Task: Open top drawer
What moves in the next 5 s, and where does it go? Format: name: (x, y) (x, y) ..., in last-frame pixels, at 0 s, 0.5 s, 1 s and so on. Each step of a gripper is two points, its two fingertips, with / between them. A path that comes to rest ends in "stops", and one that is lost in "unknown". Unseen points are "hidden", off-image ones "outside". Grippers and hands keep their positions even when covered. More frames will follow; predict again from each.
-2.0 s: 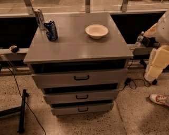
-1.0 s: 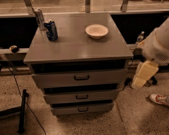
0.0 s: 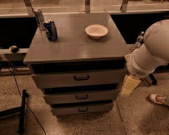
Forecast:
grey top drawer: (80, 75) (80, 75) (80, 75) (80, 75) (80, 75) (80, 75) (80, 75) (80, 76) (80, 76) (80, 79) (80, 81)
robot gripper with yellow fingers: (125, 57)/(124, 95) (121, 62)/(127, 96) (119, 63)/(128, 96) (112, 66)/(125, 97) (105, 69)/(121, 99) (100, 69)/(116, 97) (97, 69)/(111, 95) (99, 69)/(111, 95) (101, 70)/(112, 97) (104, 74)/(115, 99) (106, 77)/(121, 104)

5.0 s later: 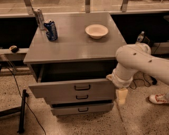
grey top drawer: (80, 81) (81, 82) (81, 82) (81, 82) (81, 82) (81, 82) (81, 82) (81, 82) (81, 83) (81, 84) (81, 86)
robot gripper with yellow fingers: (106, 77)/(121, 104) (112, 84)/(131, 113) (112, 85)/(134, 116) (107, 79)/(124, 106) (103, 74)/(114, 96) (100, 72)/(106, 86) (101, 75)/(102, 77) (99, 77)/(101, 78) (100, 81)/(102, 83) (101, 82)/(103, 84) (102, 85)/(103, 86)

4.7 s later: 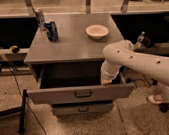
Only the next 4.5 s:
grey top drawer: (81, 84) (81, 87) (81, 89) (81, 90) (82, 92) (82, 96) (82, 100) (82, 101) (83, 102) (83, 103)
robot gripper with yellow fingers: (101, 83)/(103, 84) (102, 86)/(103, 87) (102, 89)/(103, 91) (101, 93)/(103, 95) (101, 96)/(103, 98) (103, 102)/(105, 104) (104, 107)/(106, 109) (105, 109)/(107, 111) (108, 108)/(110, 110) (109, 105)/(111, 107)

